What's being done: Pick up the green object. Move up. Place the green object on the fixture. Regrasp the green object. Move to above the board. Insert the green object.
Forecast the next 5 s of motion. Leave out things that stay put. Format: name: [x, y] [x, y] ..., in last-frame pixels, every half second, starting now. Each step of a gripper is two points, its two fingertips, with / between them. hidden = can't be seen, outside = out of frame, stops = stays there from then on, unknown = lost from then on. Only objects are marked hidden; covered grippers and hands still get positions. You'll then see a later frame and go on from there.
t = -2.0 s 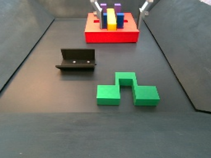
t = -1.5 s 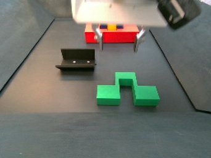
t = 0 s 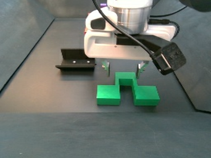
green arch-shaped block: [128, 90] [128, 90] [128, 91] [128, 91] [128, 91] [128, 91] [127, 91] [126, 90] [125, 89] [124, 86] [121, 78]
gripper: [108, 74]/[135, 77] [113, 80]/[139, 82] [114, 82]/[140, 83] [114, 82]/[140, 83] [114, 81]/[140, 84] [114, 81]/[140, 83] [120, 81]/[136, 82] [120, 79]/[131, 80] [119, 79]/[131, 81] [116, 78]/[128, 80] [117, 66]/[130, 67]

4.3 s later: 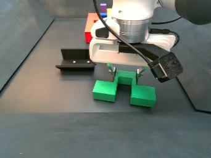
green arch-shaped block: [124, 89] [122, 80] [120, 74] [104, 68] [91, 59] [82, 50] [75, 47] [68, 44] [64, 40] stops
gripper: [118, 79]/[129, 80] [115, 70]/[128, 72] [114, 64]/[127, 66] [101, 58]/[114, 60] [89, 47]/[101, 50] [81, 39]/[93, 40] [74, 34]/[86, 36] [66, 31]/[78, 33] [59, 27]/[71, 29] stops

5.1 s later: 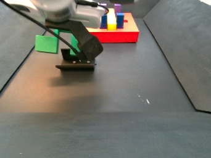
green arch-shaped block: [63, 39] [66, 42] [68, 46] [70, 49] [74, 51] [74, 51] [74, 53] stops
gripper: [59, 27]/[71, 29] [63, 27]/[75, 29] [64, 35]/[75, 36] [67, 39]/[77, 40] [71, 40]/[82, 41] [70, 41]/[80, 42] [63, 41]/[86, 43] [57, 32]/[83, 34] [54, 26]/[81, 27] [61, 27]/[87, 28] [68, 22]/[93, 21]

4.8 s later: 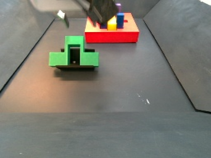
gripper: [67, 25]/[92, 25] [69, 18]/[92, 19] [68, 16]/[92, 19] [66, 16]/[90, 19] [61, 14]/[85, 18] [57, 14]/[81, 17] [54, 13]/[78, 14] [51, 13]/[78, 14] [52, 17]/[78, 18] [48, 19]/[73, 19] [58, 29]/[82, 27]

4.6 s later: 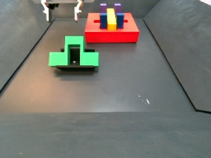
gripper: [49, 20]/[74, 20] [60, 30]/[84, 29] [63, 34]/[87, 33] [64, 39]/[87, 38] [65, 42]/[88, 41] [65, 43]/[88, 42] [66, 47]/[89, 46] [65, 46]/[88, 45] [65, 47]/[88, 46] [71, 46]/[81, 46] [70, 44]/[81, 44]

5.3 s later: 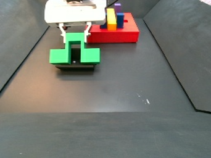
green arch-shaped block: [75, 51] [75, 49] [71, 23] hidden hidden hidden hidden hidden hidden hidden hidden
gripper: [70, 43]/[80, 43] [71, 42]/[81, 42] [66, 17]/[78, 17] outside outside outside outside outside outside outside outside

